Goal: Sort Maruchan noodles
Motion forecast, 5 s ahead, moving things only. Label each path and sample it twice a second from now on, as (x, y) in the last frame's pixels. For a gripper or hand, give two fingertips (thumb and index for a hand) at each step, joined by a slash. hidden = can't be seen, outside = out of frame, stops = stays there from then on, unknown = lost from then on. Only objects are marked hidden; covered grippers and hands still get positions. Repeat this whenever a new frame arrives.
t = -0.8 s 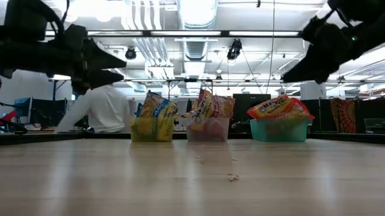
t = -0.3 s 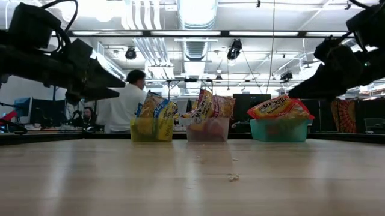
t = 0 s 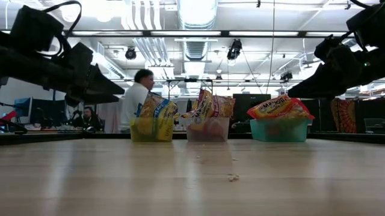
hand on the left: outside outside outside outside (138, 97)/(135, 99) (161, 82)/(172, 83) (155, 83)/(166, 84) outside outside outside outside
hand on the right: outside outside outside outside (189, 96)/(190, 100) outside (206, 80)/(211, 83) outside outside outside outside
robot's left gripper: (119, 100)/(124, 93) (128, 94)/(134, 87) (119, 76)/(123, 63) (113, 63)/(116, 48) (106, 46)/(106, 28) (97, 33)/(94, 12) stops
robot's right gripper: (289, 95)/(289, 96) (289, 95)/(289, 96) (289, 86)/(288, 89) (289, 65)/(289, 68) (293, 49)/(292, 53) (296, 41)/(295, 46) stops

